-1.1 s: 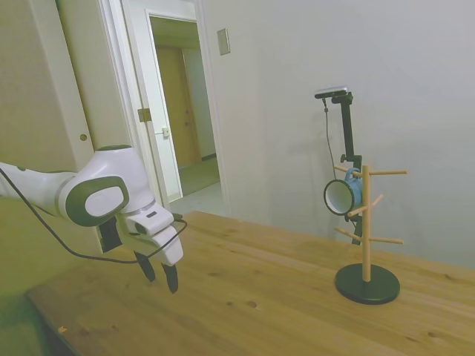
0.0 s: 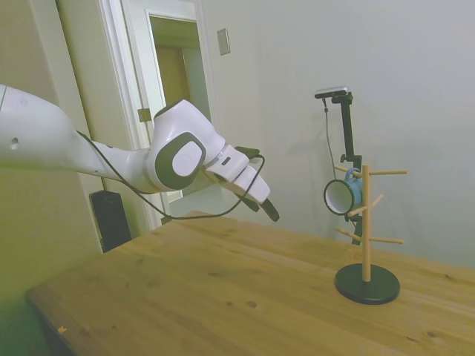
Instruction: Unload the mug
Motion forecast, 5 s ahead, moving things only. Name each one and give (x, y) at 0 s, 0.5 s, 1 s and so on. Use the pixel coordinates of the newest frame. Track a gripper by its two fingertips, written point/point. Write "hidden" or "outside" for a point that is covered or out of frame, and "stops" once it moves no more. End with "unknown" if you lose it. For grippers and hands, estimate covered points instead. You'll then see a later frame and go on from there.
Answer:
blue enamel mug: (344, 194) (344, 194) (344, 194) (344, 194) (344, 194) (344, 194) (343, 194) (341, 189) (322, 185) (263, 205) (233, 235)
gripper: (265, 224)/(246, 215) (292, 204)/(274, 194) (323, 193)/(305, 182) (339, 193)/(322, 181) (351, 197)/(333, 185) (349, 196)/(334, 186) (344, 193)/(336, 187) (336, 186)/(335, 185) (319, 176)/(319, 176) (257, 199)/(257, 199) (213, 229)/(213, 229)

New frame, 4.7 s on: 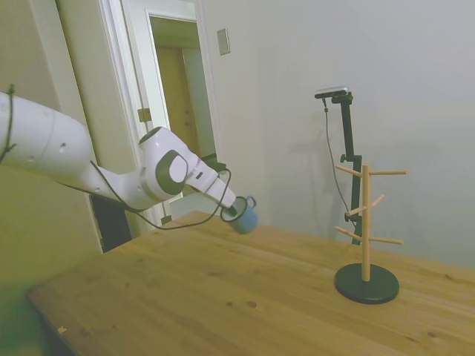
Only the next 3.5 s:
blue enamel mug: (240, 215) (229, 248) (250, 268) (253, 274) (254, 277) stops
gripper: (232, 213)/(232, 213) (220, 243)/(220, 243) (241, 263)/(241, 263) (244, 269)/(244, 269) (246, 274)/(246, 274) (246, 275)/(246, 275) (247, 275)/(246, 274) (248, 262)/(238, 258)

